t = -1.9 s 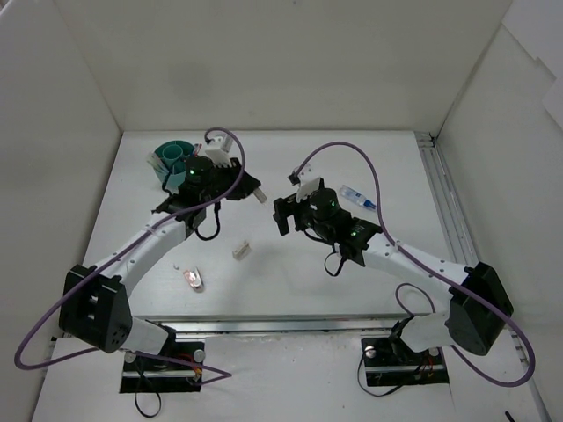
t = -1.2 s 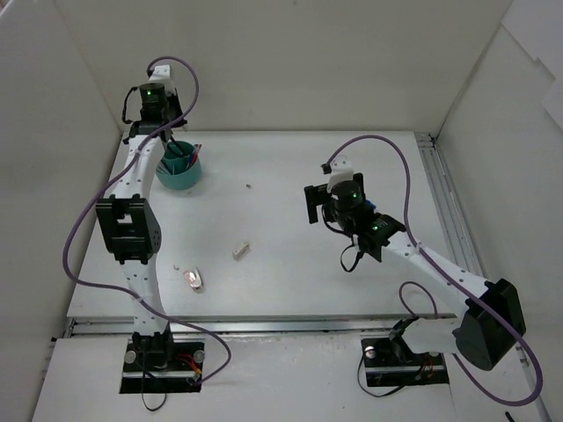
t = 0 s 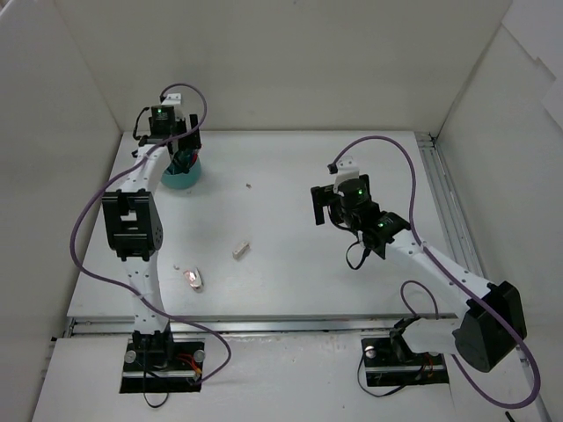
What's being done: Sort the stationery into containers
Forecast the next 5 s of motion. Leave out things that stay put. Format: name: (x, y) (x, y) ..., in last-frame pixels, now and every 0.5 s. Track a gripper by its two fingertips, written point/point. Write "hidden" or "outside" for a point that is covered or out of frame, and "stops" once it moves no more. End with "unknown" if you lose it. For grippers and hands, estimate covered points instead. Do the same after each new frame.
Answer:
robot's left gripper: (171, 144)/(198, 142) (183, 173)/(213, 173) (229, 238)/(254, 245) (245, 244)/(247, 245) (214, 197)/(218, 197) (169, 136)/(173, 135) (167, 141)/(170, 140) (161, 147)/(180, 143) (149, 150)/(181, 142) (165, 258)/(193, 241) (176, 283)/(202, 263)
robot's right gripper: (317, 207)/(349, 198) (316, 216)/(347, 207) (322, 223)/(353, 216) (329, 221)/(362, 215) (335, 218)/(368, 214) (339, 207)/(372, 205) (340, 205)/(372, 202) (339, 206)/(372, 203) (338, 204)/(370, 201) (340, 211)/(372, 210) (337, 214)/(369, 213)

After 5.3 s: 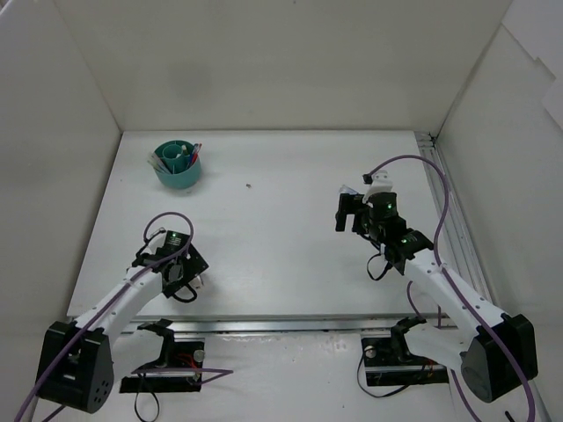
robot's left gripper: (176, 286)/(199, 269) (186, 273)/(193, 268) (155, 168)/(163, 163) (169, 121)/(177, 120) (174, 122)/(182, 121) (177, 131)/(184, 129) (173, 137)/(180, 135) (161, 124)/(169, 122) (156, 153)/(163, 150) (153, 162)/(171, 155) (148, 147)/(177, 136)
robot's right gripper: (337, 215)/(369, 214) (340, 214)/(372, 214) (345, 213)/(378, 213) (351, 208)/(384, 208) (354, 207)/(387, 207) (355, 206)/(387, 206) (355, 207)/(387, 207) (354, 204)/(386, 204) (353, 203)/(385, 203) (353, 202)/(385, 202) (352, 200)/(383, 197)

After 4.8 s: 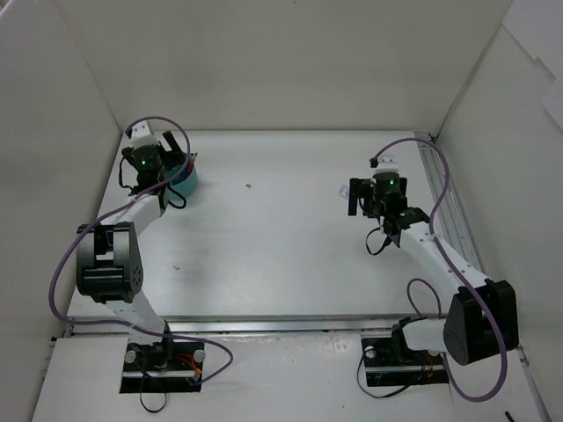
clear bottle with blue cap: (357, 198) (357, 198) (356, 198) (349, 198) (326, 194) (294, 207) (290, 205) (285, 206) hidden hidden (247, 172)
robot's left gripper: (149, 156)/(175, 145) (150, 145)/(182, 139) (164, 174)/(196, 173) (167, 174)/(199, 178) (225, 163)/(244, 192) (277, 178)/(272, 213) (282, 184)/(277, 206) (279, 183)/(276, 205) (285, 199)/(280, 217) (284, 201)/(282, 212) (255, 168)/(258, 178)
robot's right gripper: (354, 203)/(386, 202) (355, 217)/(381, 206) (359, 218)/(379, 205) (362, 215)/(366, 213) (343, 210)/(346, 207) (313, 222)/(314, 219) (306, 223)/(309, 220) (298, 226)/(301, 223) (288, 208)/(290, 206) (284, 209)/(287, 207) (280, 203)/(296, 191)

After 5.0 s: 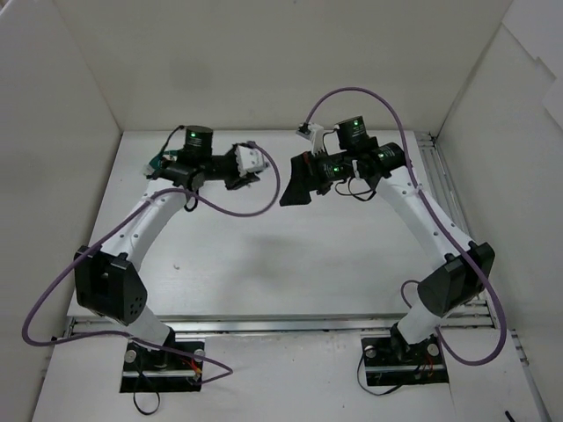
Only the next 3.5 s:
clear bottle with blue cap: (247, 172) (150, 125) (152, 135) (153, 141) (156, 151) (161, 156) stops
robot's left gripper: (255, 168)/(258, 178) (151, 118)/(159, 120) (152, 128)/(159, 129) (151, 134)/(159, 134) (155, 147)/(163, 146) (137, 124)/(164, 126) (119, 179)/(153, 164) (113, 239)/(142, 215)
robot's right gripper: (280, 203)/(296, 191) (307, 185)/(332, 176) (313, 180)/(340, 174) (316, 183)/(343, 178) (319, 183)/(347, 177) (325, 188)/(353, 181) (361, 207)/(394, 213) (377, 214)/(409, 226)

